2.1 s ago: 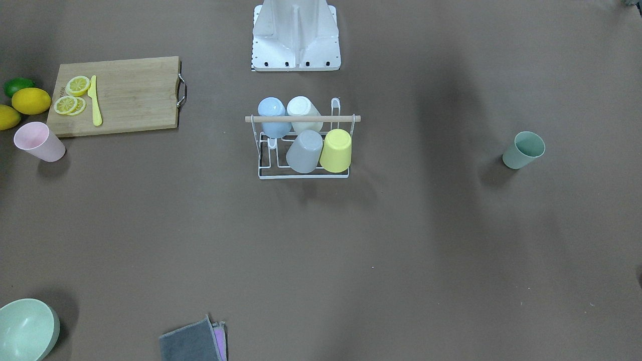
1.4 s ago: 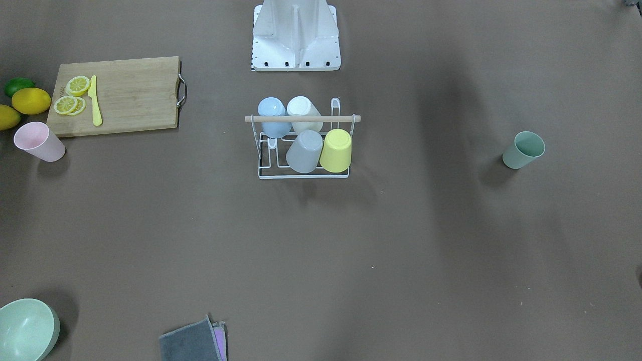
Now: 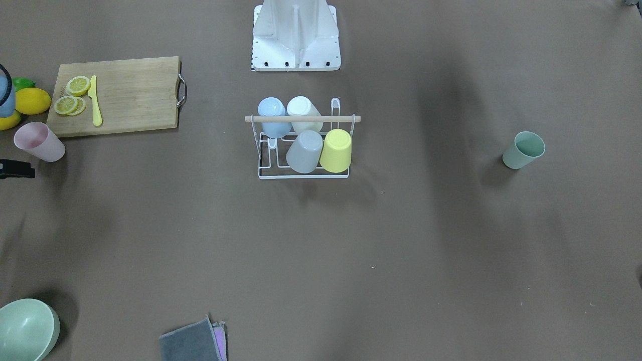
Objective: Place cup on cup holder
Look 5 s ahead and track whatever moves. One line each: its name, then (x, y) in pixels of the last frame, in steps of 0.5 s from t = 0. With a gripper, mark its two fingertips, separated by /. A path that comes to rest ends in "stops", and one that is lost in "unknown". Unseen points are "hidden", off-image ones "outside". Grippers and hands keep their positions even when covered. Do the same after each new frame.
pink cup: (40, 141) (40, 141) (40, 141) (40, 141) (40, 141) hidden hidden hidden hidden (33, 154) (37, 168)
robot's left gripper: outside outside outside outside outside outside outside outside outside/(630, 225) (620, 206)/(586, 222) (582, 200)/(548, 217)
robot's right gripper: (31, 174)/outside (39, 171)/outside (43, 166)/(5, 170) (55, 155)/(18, 159) (57, 148)/(21, 153) (60, 147)/(25, 151) (63, 144)/(29, 148) (61, 142)/(34, 145) (60, 142)/(33, 146) (52, 152)/(25, 159) (56, 169)/(32, 181)

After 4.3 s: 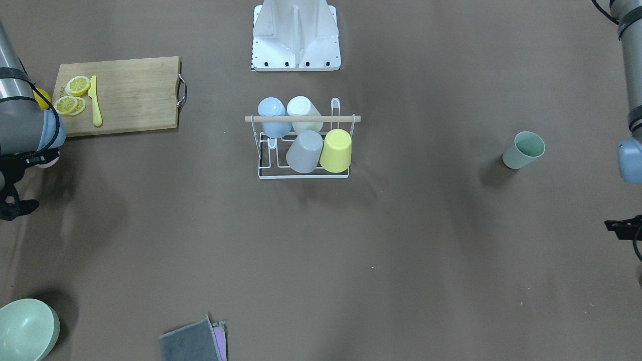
pink cup: (33, 148) (33, 165) (51, 173) (67, 177) (68, 168) (72, 157) (86, 144) (114, 139) (143, 143) (172, 147) (205, 136)
robot's left gripper: (639, 208)/(604, 224) (589, 202)/(555, 218) (560, 198)/(533, 217) (560, 186)/(532, 204) (563, 177)/(535, 195) (563, 165)/(533, 182) (557, 160)/(529, 176) (552, 159)/(524, 175) (544, 155)/(517, 169) (538, 147)/(510, 161) (529, 142)/(504, 154)
robot's right gripper: (53, 148)/(27, 154) (54, 164)/(28, 174) (69, 174)/(47, 189) (85, 172)/(71, 190) (82, 157)/(77, 180) (79, 138)/(85, 168) (96, 124)/(107, 161) (124, 103)/(142, 139) (150, 109)/(167, 141) (175, 126)/(188, 154) (207, 118)/(221, 144)

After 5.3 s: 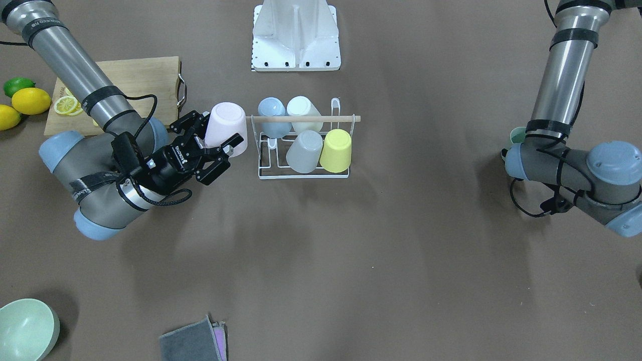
pink cup: (226, 129) (250, 128) (259, 126) (266, 124) (272, 124) (273, 146) (273, 152) stops
green cup: (522, 146) (528, 146) (536, 164) (543, 184) (551, 204) (553, 203) (543, 203) (518, 192) (474, 152) (435, 121) (405, 108)
robot's left gripper: (525, 141)/(504, 151) (529, 140)/(507, 149) (545, 158)/(524, 166) (550, 185)/(532, 188) (551, 205)/(533, 202) (549, 210)/(532, 198) (554, 215)/(534, 199) (514, 211)/(491, 192) (456, 171)/(437, 143) (442, 147)/(426, 113) (410, 134)/(395, 101)
robot's right gripper: (226, 110)/(241, 134) (249, 110)/(265, 133) (260, 109)/(276, 130) (269, 106)/(285, 127) (270, 107)/(286, 127) (264, 105)/(285, 132) (251, 106)/(272, 135) (221, 100)/(242, 135) (202, 110)/(225, 154) (189, 140)/(202, 184) (171, 149)/(174, 190)

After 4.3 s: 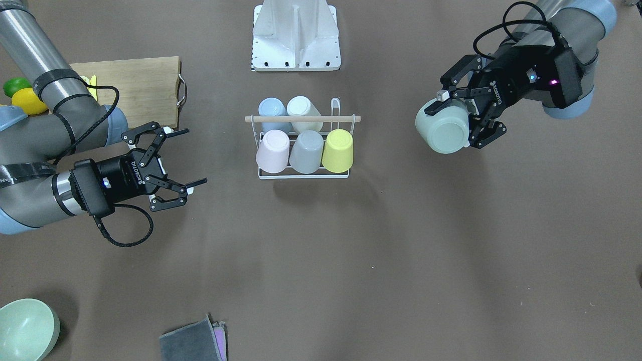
green cup: (444, 125) (415, 112) (385, 99) (355, 86) (352, 93) (351, 100) (350, 100) (348, 99) stops
robot's left gripper: (442, 151)/(425, 118) (428, 140)/(413, 106) (376, 117)/(360, 88) (357, 105)/(339, 80) (357, 108)/(337, 84) (358, 121)/(336, 99) (357, 120)/(335, 98) (355, 115)/(334, 94) stops
robot's right gripper: (192, 131)/(208, 176) (180, 148)/(186, 191) (136, 136)/(136, 173) (92, 122)/(82, 146) (71, 118)/(49, 128) (40, 133)/(4, 140) (12, 157)/outside outside outside outside outside

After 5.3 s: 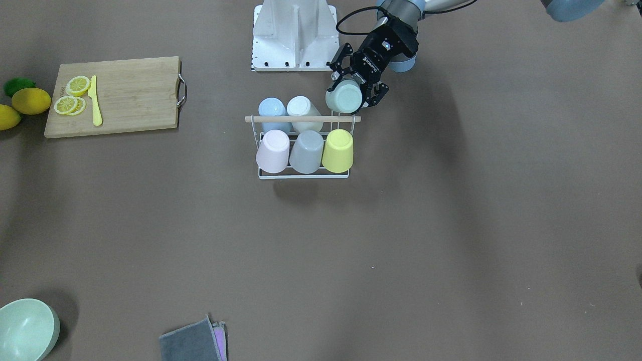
robot's left gripper: (352, 114)/(331, 94) (356, 114)/(329, 88) (360, 110)/(332, 82) (370, 115)/(341, 85) (418, 152)/(382, 130) (482, 192)/(443, 179) (537, 218)/(497, 209) (593, 216)/(551, 212) outside/(610, 194) outside outside

